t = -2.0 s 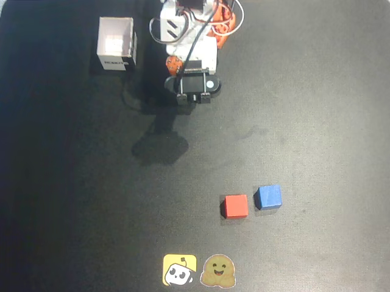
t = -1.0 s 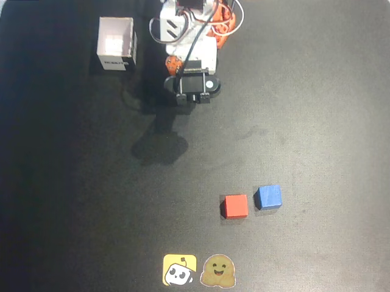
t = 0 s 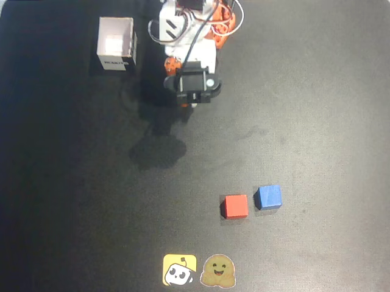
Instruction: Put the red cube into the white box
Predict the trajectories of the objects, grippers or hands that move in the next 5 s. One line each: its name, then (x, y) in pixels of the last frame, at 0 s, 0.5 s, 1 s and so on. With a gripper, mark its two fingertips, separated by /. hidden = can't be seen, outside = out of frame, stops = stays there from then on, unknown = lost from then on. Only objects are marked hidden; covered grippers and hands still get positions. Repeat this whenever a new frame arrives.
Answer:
red cube: (235, 207) (235, 207) (235, 207) (235, 207) (235, 207) (235, 207) (235, 207) (235, 207) (237, 206) (236, 201) (206, 193)
gripper: (191, 109)/(188, 109) (187, 117)/(180, 117) (206, 152)/(194, 153) (235, 179)/(222, 182) (249, 191)/(233, 195) (252, 198)/(235, 202) (255, 205)/(234, 209) (256, 206)/(234, 211) (255, 208)/(235, 212) (251, 202)/(239, 205) (222, 194)/(209, 196)

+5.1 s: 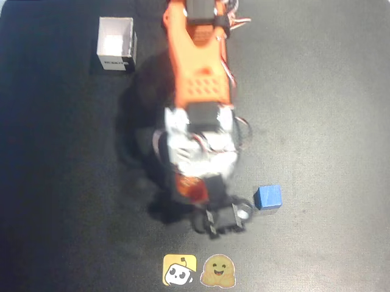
red cube: (198, 191) (141, 149) (104, 90) (101, 49) (109, 35) (112, 30) (113, 32) (111, 31) (115, 35) (118, 44) (118, 44)
gripper: (212, 191)/(199, 194) (156, 161)/(142, 162) (116, 111)/(102, 109) (109, 68)/(95, 63) (110, 57)/(97, 50) (117, 44)/(106, 36) (118, 45)/(108, 37) (116, 40)/(106, 32) (116, 45)/(103, 36) (114, 45)/(111, 43) (101, 64)/(100, 64)

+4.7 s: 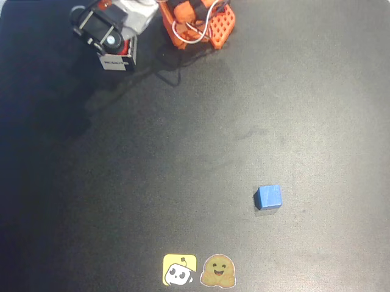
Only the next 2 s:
gripper: (108, 48)/(108, 48) (117, 82)/(117, 82) (176, 101)/(176, 101) (189, 95)/(189, 95) (193, 102)/(193, 102)

